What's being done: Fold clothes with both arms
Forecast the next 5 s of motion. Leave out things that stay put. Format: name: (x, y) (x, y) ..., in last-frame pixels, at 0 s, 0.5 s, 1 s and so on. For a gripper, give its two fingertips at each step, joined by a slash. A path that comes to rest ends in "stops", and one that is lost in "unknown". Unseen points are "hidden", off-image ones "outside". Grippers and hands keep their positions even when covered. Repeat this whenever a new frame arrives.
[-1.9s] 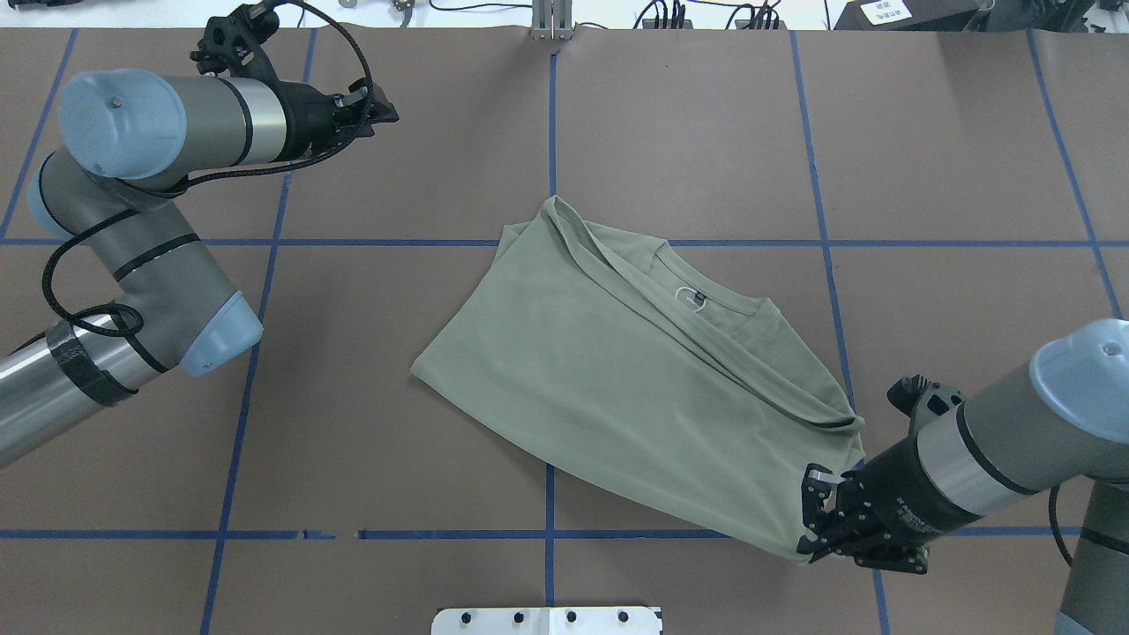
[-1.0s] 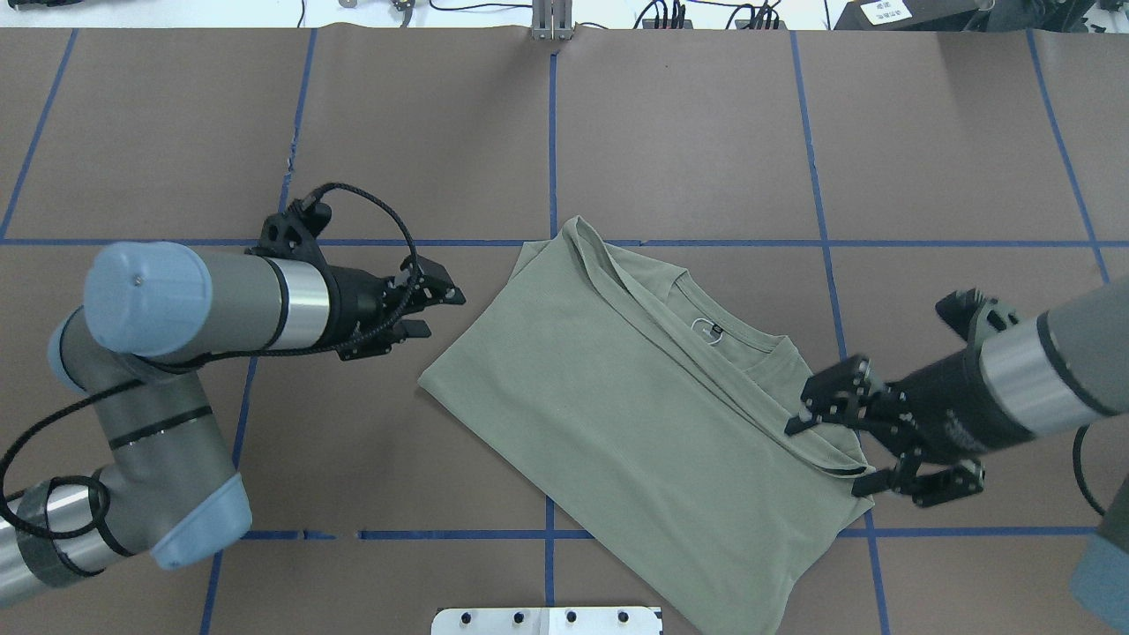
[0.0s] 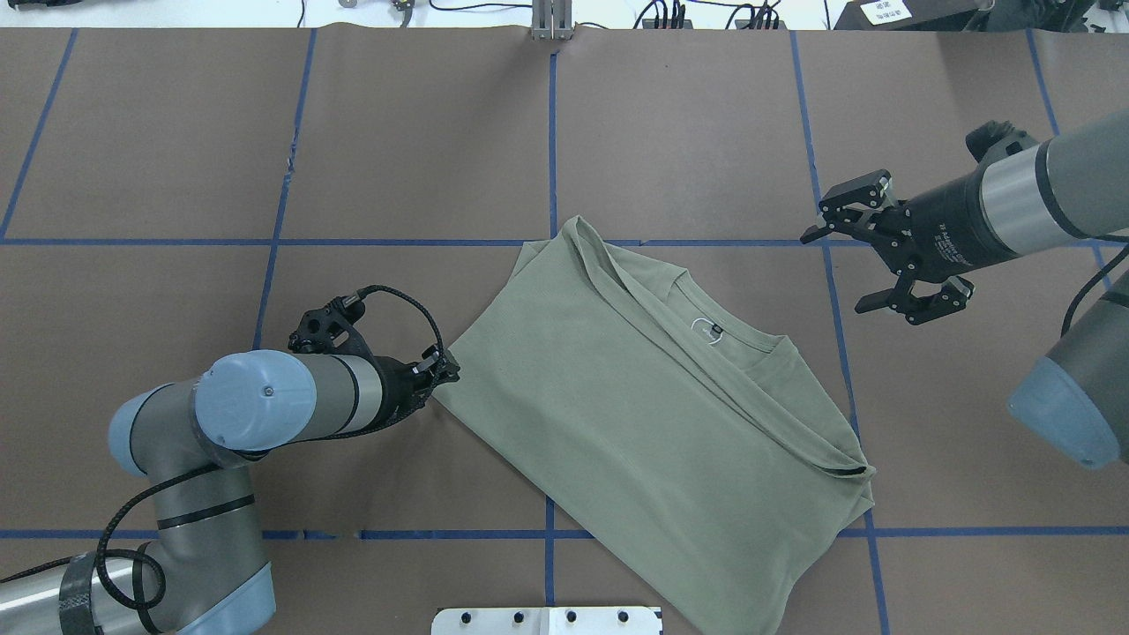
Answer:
olive green t-shirt: (653, 422) (653, 422) (644, 416) (580, 372) (514, 325) (507, 311) (500, 298) stops
robot's left gripper: (423, 399)/(455, 374) (421, 395)/(447, 374) (426, 369)/(427, 368) (385, 263)/(387, 262) (389, 114)/(390, 113) (377, 110)/(397, 97) (347, 143)/(377, 124) (330, 154)/(360, 135) (318, 161)/(348, 143) stops
robot's right gripper: (805, 240)/(855, 303) (802, 245)/(852, 307) (797, 250)/(847, 311) (789, 251)/(839, 311) (766, 254)/(816, 312) (723, 252)/(774, 307) (646, 290)/(706, 324) (583, 338)/(652, 335) (564, 373)/(629, 352) (559, 404)/(620, 378) (563, 428)/(623, 398)

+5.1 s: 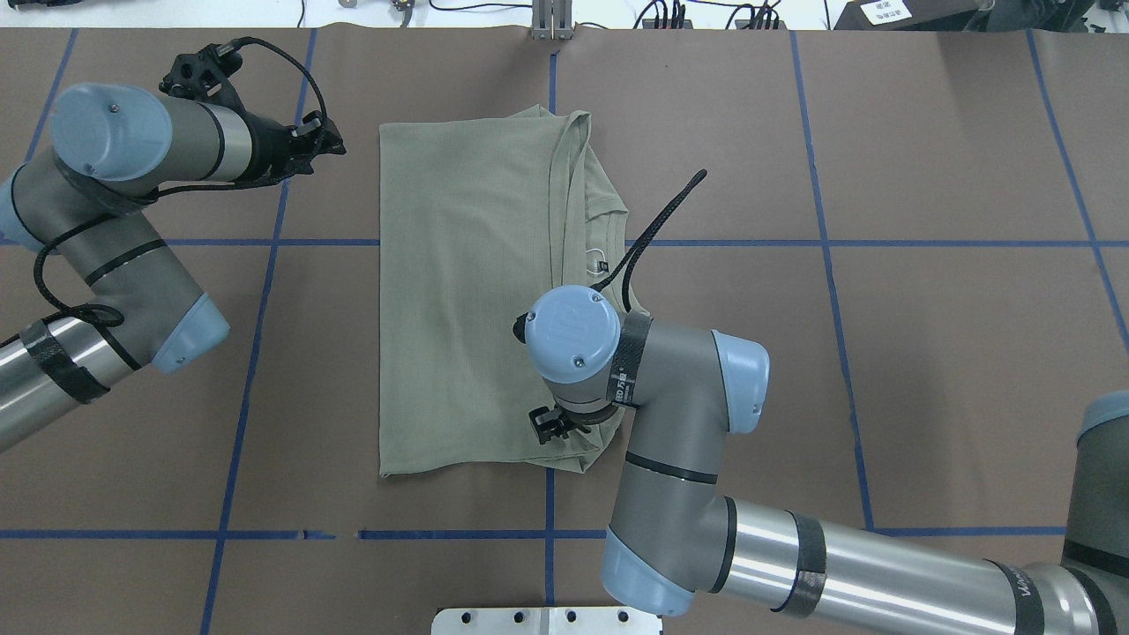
robot's right gripper: (566, 431)/(625, 400) (599, 436)/(656, 404) (666, 425)/(723, 389) (644, 411)/(704, 377) (614, 396)/(683, 398) (604, 385)/(665, 417) (612, 379)/(670, 414) (615, 376)/(668, 415) (618, 379)/(666, 414) (633, 391)/(649, 403) (636, 389)/(640, 391)

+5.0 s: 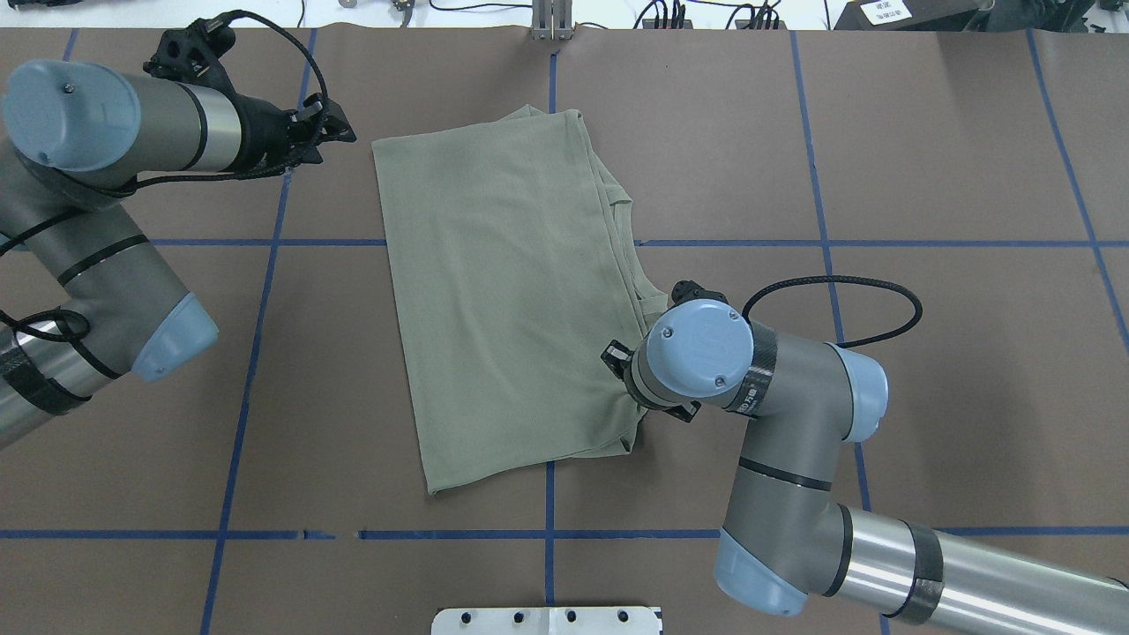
olive green t-shirt: (513, 298) (513, 298) (515, 305) (522, 317) (522, 317) (522, 317) (522, 317) (522, 317) (522, 317) (522, 317) (529, 329)
robot's left gripper: (321, 154)/(352, 134) (321, 155)/(352, 135) (340, 185)/(368, 159) (408, 347)/(439, 314) (416, 480)/(452, 445) (411, 529)/(447, 494) (414, 531)/(448, 498) (415, 525)/(447, 494) (417, 524)/(446, 496) (433, 511)/(436, 508) (445, 505)/(446, 504)
robot's right gripper: (636, 389)/(640, 391) (631, 381)/(634, 384) (629, 400)/(632, 403) (637, 420)/(640, 423) (636, 423)/(640, 425) (637, 424)/(640, 426) (637, 424)/(640, 426) (638, 423)/(641, 426) (638, 423)/(641, 426) (638, 424)/(642, 426) (640, 432)/(643, 435)

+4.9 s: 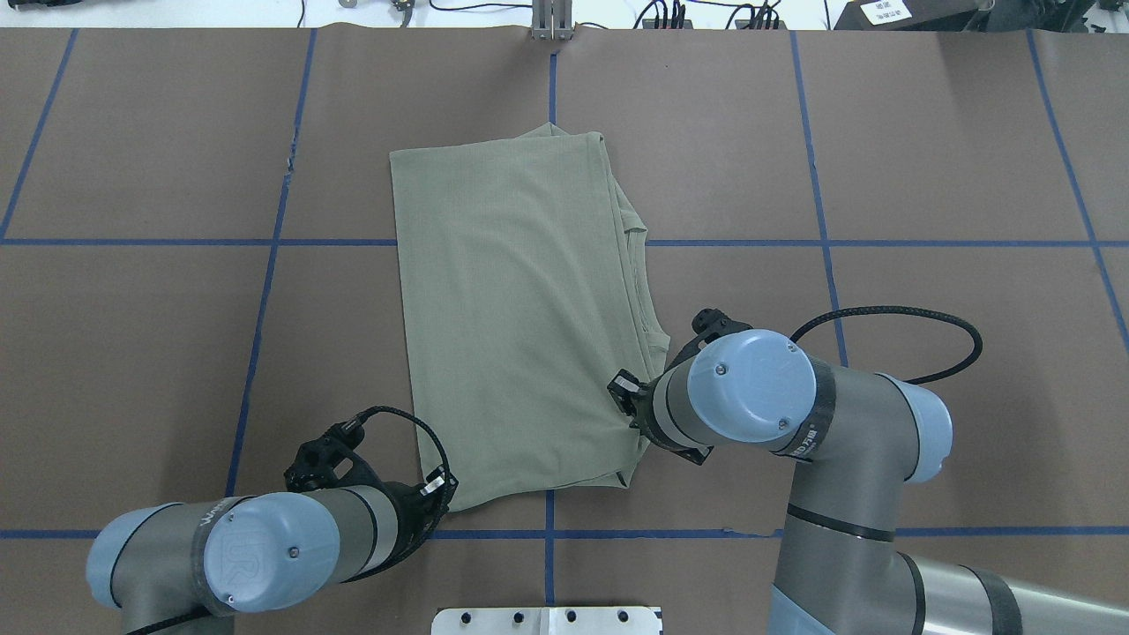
olive green t-shirt: (522, 317) (548, 357) (553, 341) (555, 318) (557, 297) (549, 287) stops
robot's left gripper: (441, 506)/(442, 505) (456, 506)/(457, 505) (455, 494)/(457, 493) (434, 376)/(435, 374) (437, 274)/(438, 273) (427, 217)/(428, 216) (425, 208)/(426, 207) (408, 199)/(417, 193) (370, 171)/(401, 154) (344, 157)/(378, 145) (188, 114)/(237, 121)
robot's right gripper: (638, 425)/(641, 428) (655, 478)/(658, 481) (671, 478)/(674, 481) (659, 360)/(662, 363) (637, 274)/(640, 276) (626, 230)/(628, 232) (622, 221)/(625, 223) (625, 214)/(634, 221) (654, 149)/(696, 176) (684, 117)/(737, 150) (860, 97)/(919, 120)

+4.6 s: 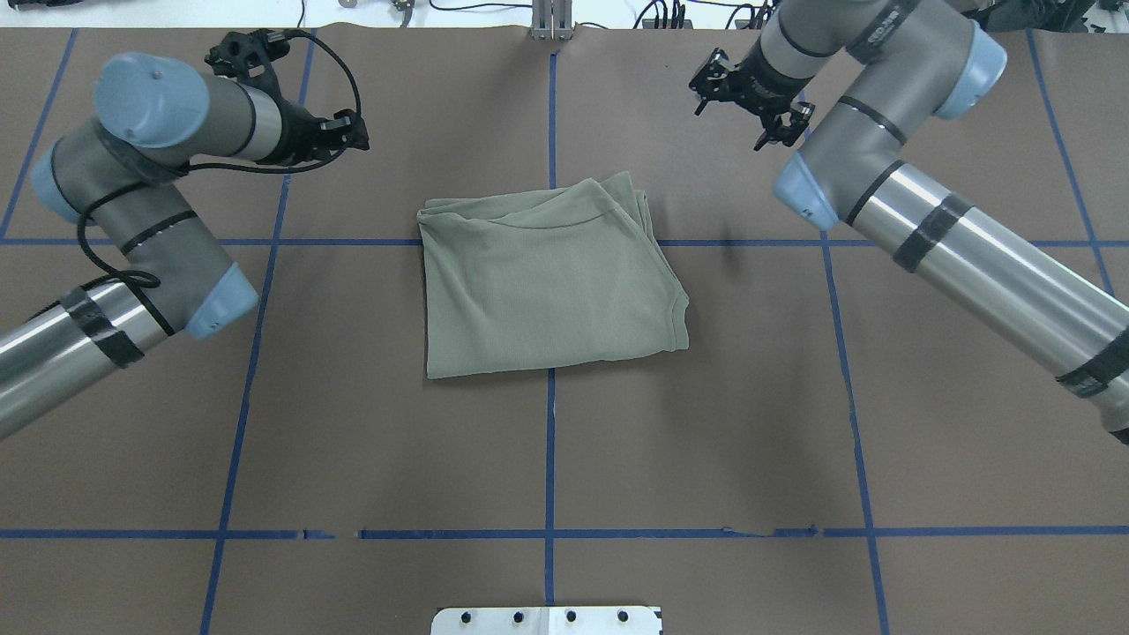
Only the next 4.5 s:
robot's left gripper: (328, 153)/(363, 143) (154, 104)/(208, 115) outside/(7, 77) outside outside outside outside outside outside outside
robot's right gripper: (704, 113)/(758, 145) (894, 95)/(953, 115) (1097, 109)/outside outside outside outside outside outside outside outside

